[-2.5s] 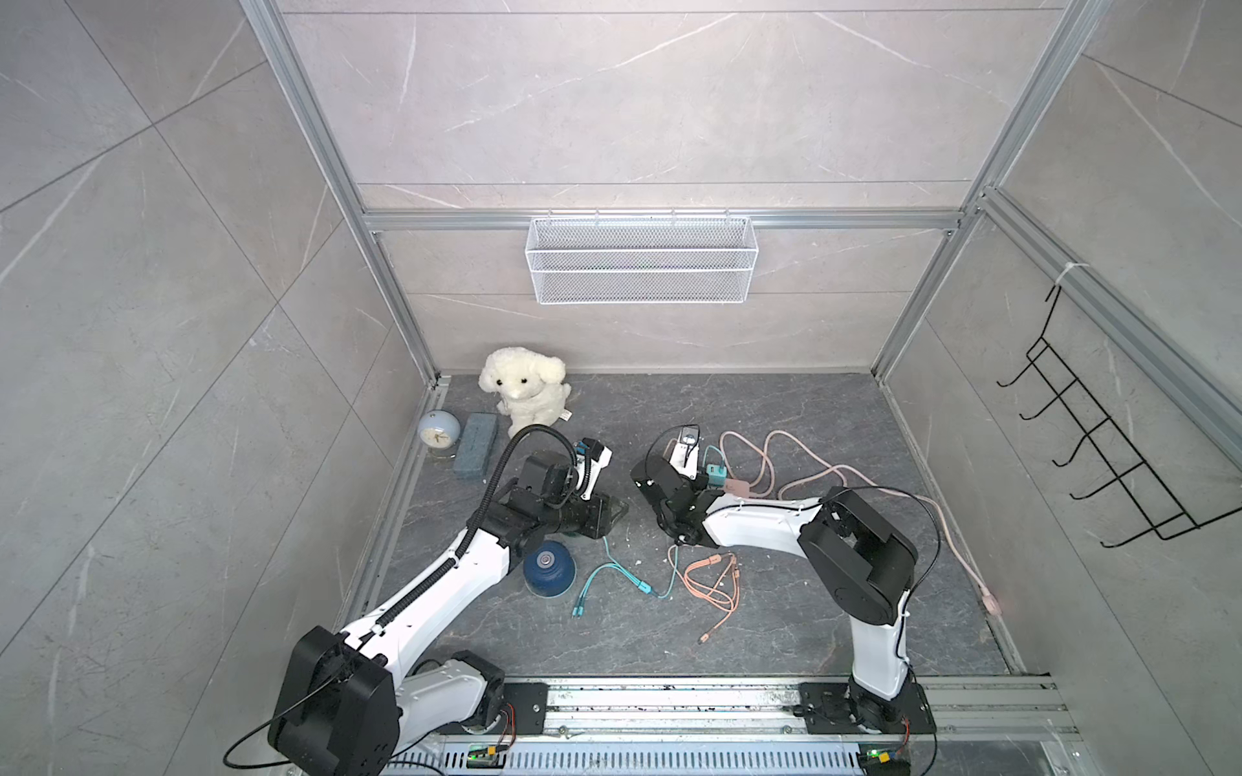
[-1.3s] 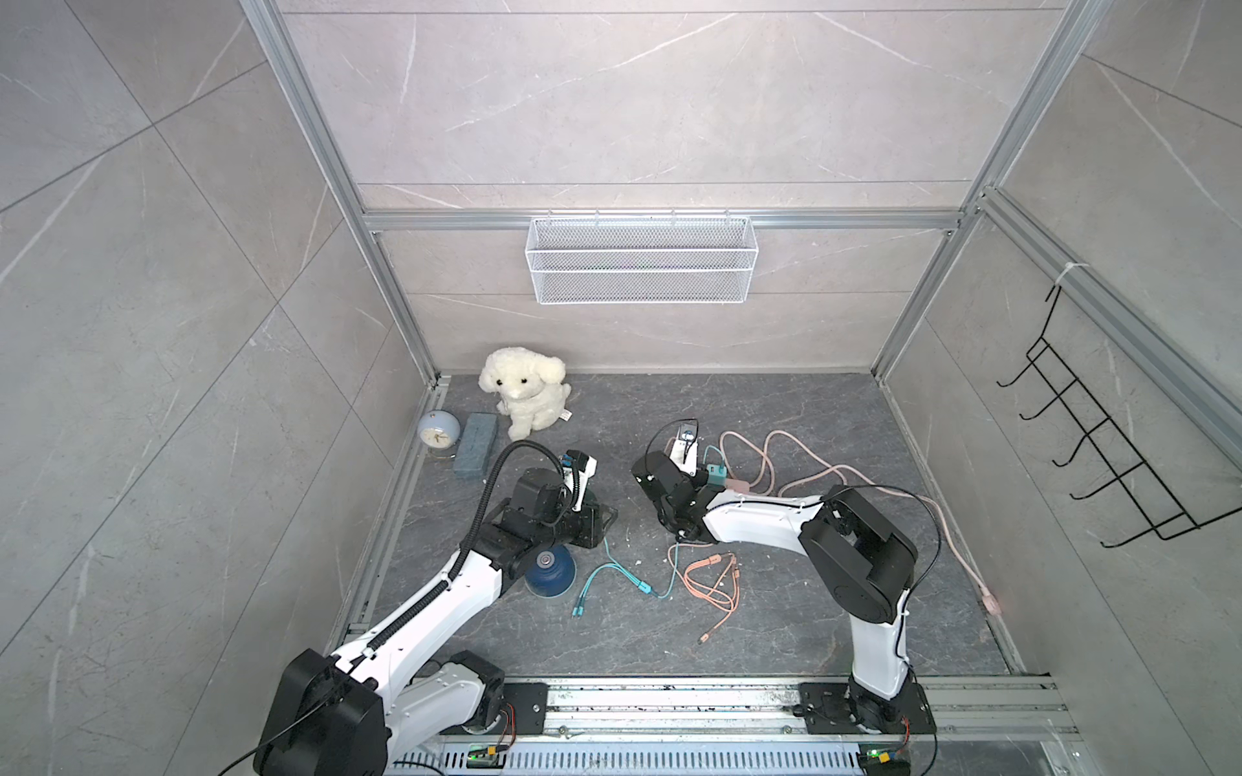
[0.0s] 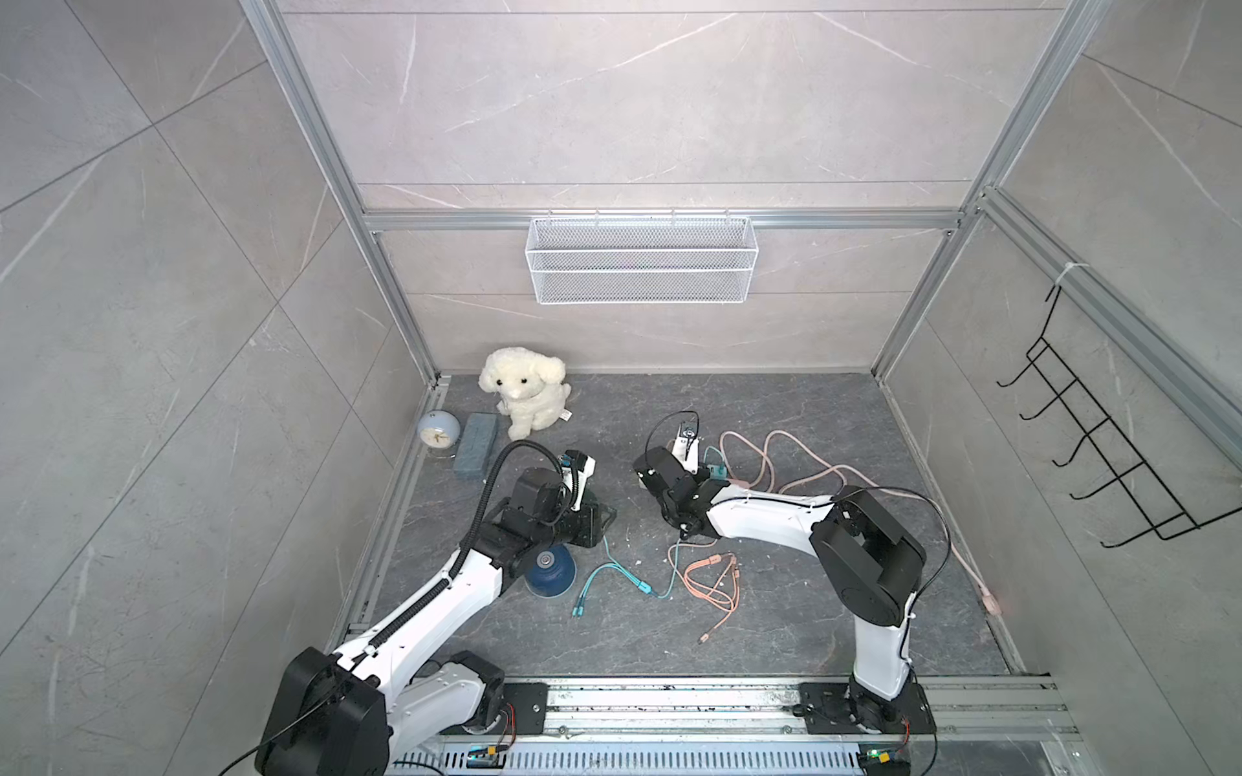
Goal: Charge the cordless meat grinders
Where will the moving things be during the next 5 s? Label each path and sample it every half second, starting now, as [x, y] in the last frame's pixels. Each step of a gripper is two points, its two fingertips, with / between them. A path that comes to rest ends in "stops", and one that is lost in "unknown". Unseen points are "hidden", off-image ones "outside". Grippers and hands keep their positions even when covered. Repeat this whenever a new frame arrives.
robot's left gripper: [602, 509]/[616, 512] [603, 494]/[618, 497] [610, 482]/[635, 489] [638, 483]/[658, 492] [658, 489]/[671, 499] [668, 499]/[668, 500] [668, 505]/[669, 505] stops
robot's right gripper: [678, 463]/[681, 463] [680, 461]/[683, 461] [693, 466]/[696, 465] [673, 498]/[676, 497] [665, 509]/[667, 507] [667, 512]/[669, 511] [665, 514]/[673, 506] stops

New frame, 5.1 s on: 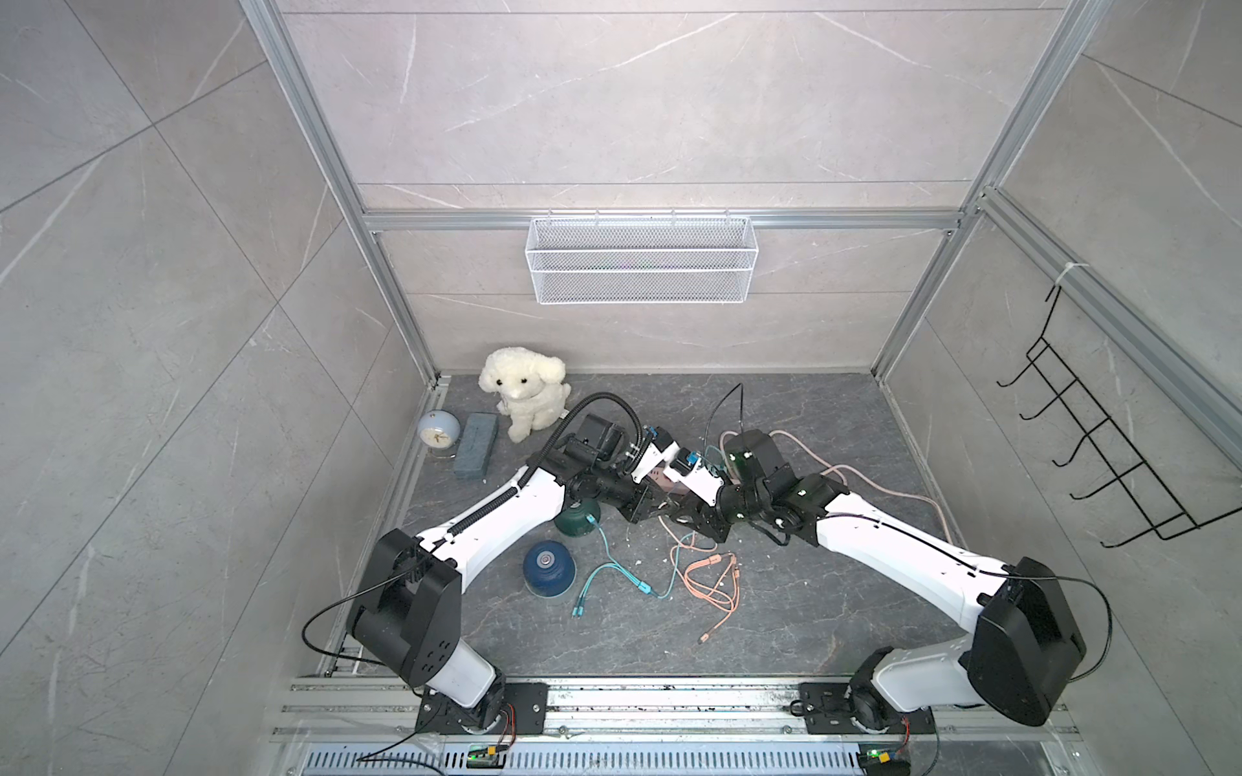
robot's left gripper: [677, 508]/[677, 509] [675, 510]/[676, 511] [673, 509]/[674, 509] [653, 490]/[674, 510] [599, 481]/[629, 491] [584, 489]/[616, 496] stops
robot's right gripper: [672, 517]/[677, 506] [676, 515]/[678, 510] [674, 514]/[675, 512] [676, 492]/[678, 491] [679, 464]/[681, 464] [683, 451]/[685, 451] [681, 459]/[683, 459] [681, 457]/[683, 457] [679, 462]/[681, 462] [678, 461]/[680, 462] [673, 473]/[686, 474]

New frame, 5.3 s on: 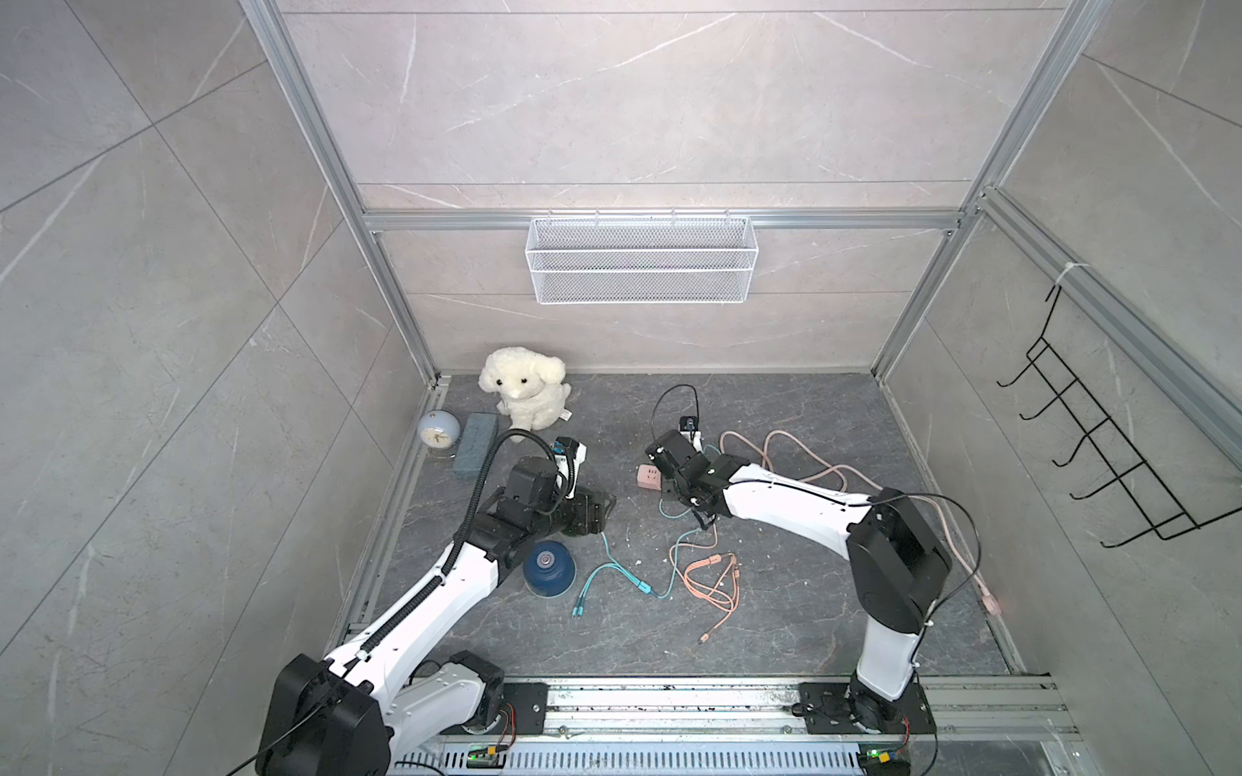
robot's left gripper: [583, 493]/[616, 499] [600, 495]/[632, 501] [618, 500]/[650, 508] [620, 502]/[653, 510] [621, 502]/[653, 510] [623, 499]/[655, 507] [623, 496]/[656, 504] [618, 499]/[650, 506] [610, 502]/[643, 509] stops
robot's right gripper: [674, 474]/[695, 473] [706, 498]/[731, 495] [727, 584]/[752, 580] [725, 594]/[747, 592] [730, 585]/[744, 584] [730, 575]/[732, 575] [738, 557]/[744, 556] [740, 569]/[761, 567] [714, 601]/[736, 598] [709, 619]/[728, 617] [714, 618]/[717, 618]

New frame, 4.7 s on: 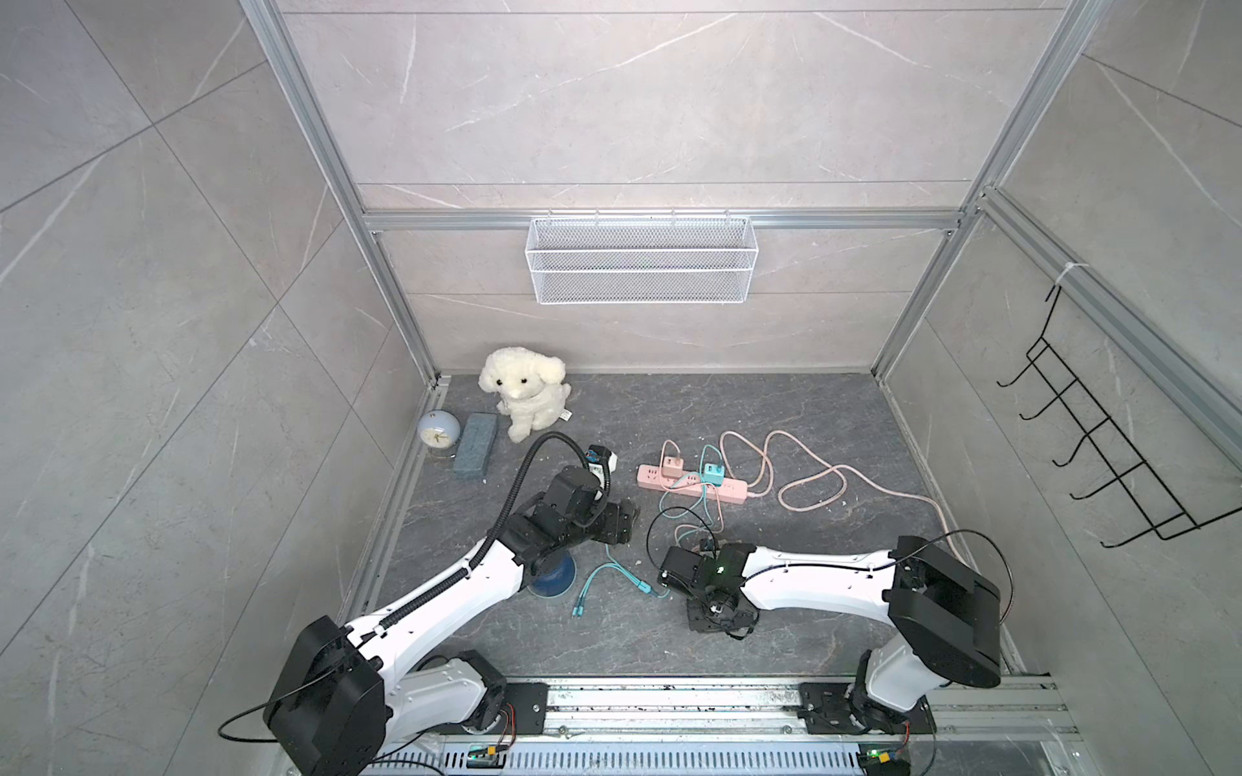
robot's right gripper: [709, 619]/[720, 618] [719, 608]/[721, 608] [697, 585]/[698, 586] [693, 585]/[694, 585] [688, 583]/[706, 587] [722, 551]/[738, 554] [709, 549]/[721, 551] [707, 550]/[717, 552] [712, 544]/[726, 546] stops

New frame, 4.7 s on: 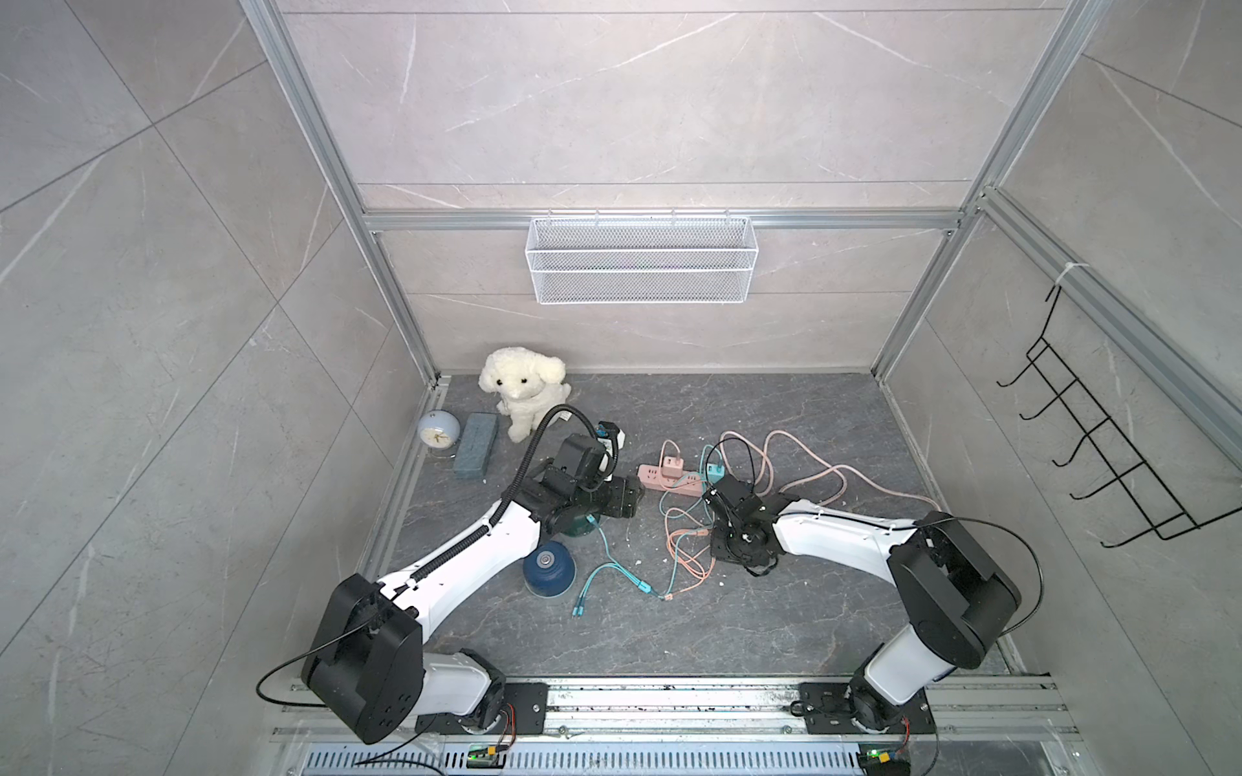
robot's left gripper: [613, 481]/[645, 488] [612, 481]/[644, 488] [611, 482]/[643, 489] [610, 482]/[642, 489] [608, 482]/[641, 489] [610, 484]/[642, 491] [610, 484]/[642, 492] [610, 482]/[642, 490] [621, 476]/[651, 485] [629, 493]/[655, 500] [642, 507]/[656, 509]
robot's right gripper: [721, 550]/[736, 553] [718, 546]/[734, 549] [718, 544]/[733, 548] [721, 544]/[727, 545] [724, 537]/[726, 537] [722, 549]/[732, 550] [720, 553]/[726, 554] [736, 552]/[737, 552] [704, 520]/[704, 519] [664, 532]/[665, 532] [651, 533]/[652, 533]

